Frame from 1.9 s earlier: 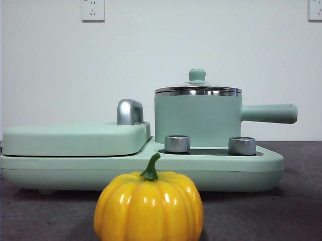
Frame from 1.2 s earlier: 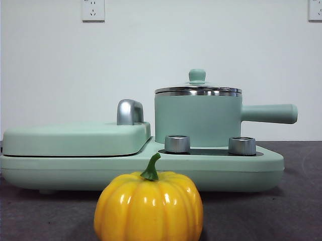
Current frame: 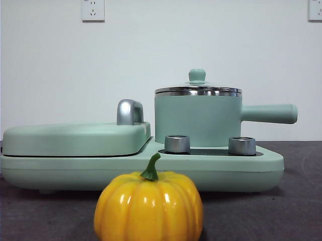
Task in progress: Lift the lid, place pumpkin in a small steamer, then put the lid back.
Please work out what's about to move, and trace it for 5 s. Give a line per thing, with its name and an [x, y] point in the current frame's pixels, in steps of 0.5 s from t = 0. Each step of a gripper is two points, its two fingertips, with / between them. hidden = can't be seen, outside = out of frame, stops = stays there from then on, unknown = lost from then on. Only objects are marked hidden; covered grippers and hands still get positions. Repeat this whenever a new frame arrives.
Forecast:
glass lid with green knob: [198, 85] [198, 85] [198, 85] [198, 85] [198, 85] [198, 85] [199, 84] [200, 72] [184, 49] [144, 17] [106, 11]
left gripper: outside [58, 15]/[82, 0] [121, 34]/[149, 12] [170, 56]/[202, 34] [189, 77]/[220, 66] [193, 82]/[216, 79] [195, 81]/[212, 79] [197, 66]/[213, 65] [182, 39]/[198, 37] [143, 7]/[160, 5] outside
right gripper: outside outside outside outside outside outside outside outside outside [247, 1]/[282, 7] [148, 60]/[206, 90]

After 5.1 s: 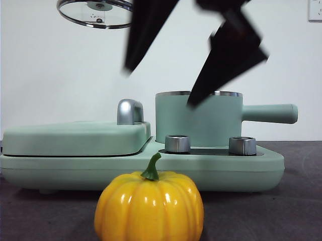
glass lid with green knob: [99, 10] [94, 12] [93, 13] [86, 14] [86, 15] [85, 15] [85, 15] [85, 15] [85, 15] [84, 16] [104, 19]
yellow-orange toy pumpkin: [148, 207] [148, 207] [150, 202] [155, 73] [191, 44] [198, 94] hidden hidden hidden hidden hidden
right gripper: [128, 72]/[190, 107] [102, 207]/[183, 190] [108, 233]/[186, 203] [120, 73]/[190, 81] [168, 44]/[211, 53] [177, 100]/[216, 100] [179, 126]/[217, 126] [178, 127]/[216, 127] [173, 128]/[221, 129] [179, 23]/[222, 33] outside

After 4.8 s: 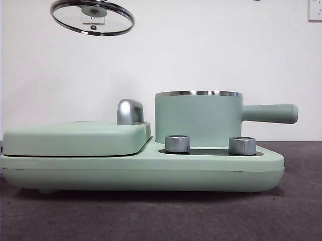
glass lid with green knob: [93, 16] [124, 24] [167, 41] [188, 60] [195, 73] [198, 78] [200, 81] [201, 82] [202, 83] stops
left gripper: [91, 3]/[107, 2] [121, 12]/[138, 10] [164, 30]/[181, 28] [186, 50]/[203, 48] [194, 64]/[210, 62] [196, 71]/[212, 69] [197, 77]/[214, 75] [198, 79]/[215, 77] [199, 80]/[216, 78] [198, 81]/[215, 80] [195, 81]/[212, 80]

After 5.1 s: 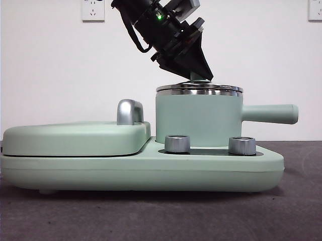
left gripper: [195, 81]/[212, 80] [191, 82]/[219, 77] [150, 39]/[178, 29] outside outside outside outside outside outside outside outside

